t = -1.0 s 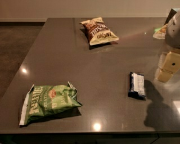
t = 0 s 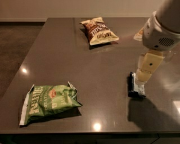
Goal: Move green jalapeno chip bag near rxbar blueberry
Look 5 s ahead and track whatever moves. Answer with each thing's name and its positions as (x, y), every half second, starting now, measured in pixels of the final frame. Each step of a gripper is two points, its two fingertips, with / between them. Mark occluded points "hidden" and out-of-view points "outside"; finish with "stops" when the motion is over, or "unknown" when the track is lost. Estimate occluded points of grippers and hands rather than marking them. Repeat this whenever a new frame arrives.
green jalapeno chip bag: (49, 102) (49, 102) (49, 102) (49, 102) (49, 102) (49, 101) (51, 97) (71, 82) (92, 66) (107, 65) (122, 64)
robot gripper: (139, 84)/(137, 69) (118, 89)/(117, 73) (101, 98)/(100, 80) (81, 108)/(81, 88) (65, 119)/(66, 96) (60, 114)/(62, 97) (61, 103)/(62, 97) (79, 88)/(80, 82) (98, 72)/(98, 67) (112, 71)/(111, 66) (126, 70)/(125, 66)

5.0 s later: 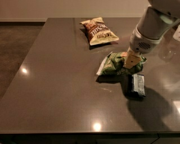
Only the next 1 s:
green jalapeno chip bag: (122, 64) (123, 66) (123, 71)
robot gripper: (126, 70)/(125, 66) (126, 73)/(125, 66) (126, 78)/(125, 65)

